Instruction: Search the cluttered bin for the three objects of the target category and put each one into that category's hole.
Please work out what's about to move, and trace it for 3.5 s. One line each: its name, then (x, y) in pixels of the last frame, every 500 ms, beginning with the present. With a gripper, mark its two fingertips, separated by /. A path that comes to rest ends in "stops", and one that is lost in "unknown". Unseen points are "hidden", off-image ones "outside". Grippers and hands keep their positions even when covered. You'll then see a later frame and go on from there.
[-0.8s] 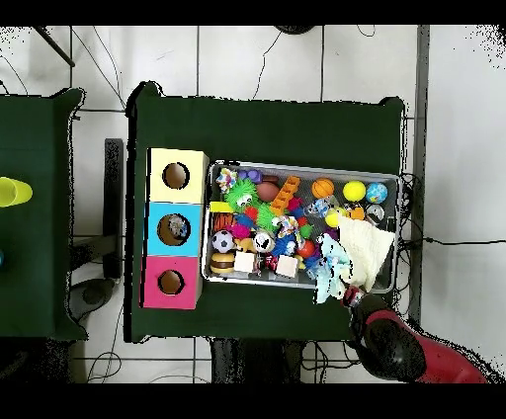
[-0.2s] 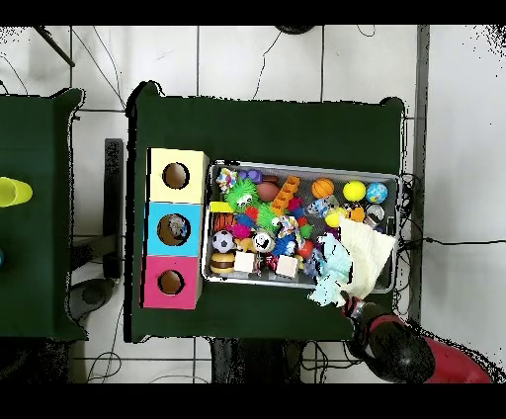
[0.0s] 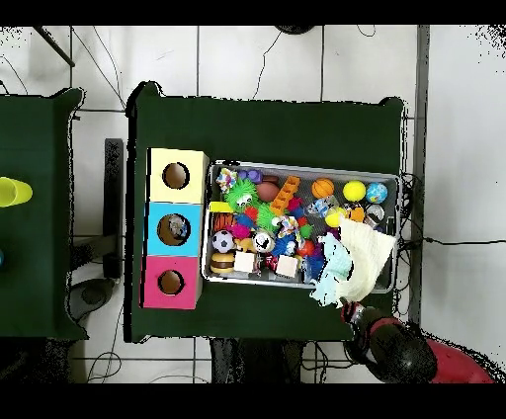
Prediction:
gripper: (348, 300)/(361, 305) (346, 310)/(360, 315) (343, 307)/(357, 311) (338, 297)/(352, 301) (334, 289)/(349, 292) (331, 284)/(346, 286) (330, 279)/(345, 281) (323, 273)/(339, 274)

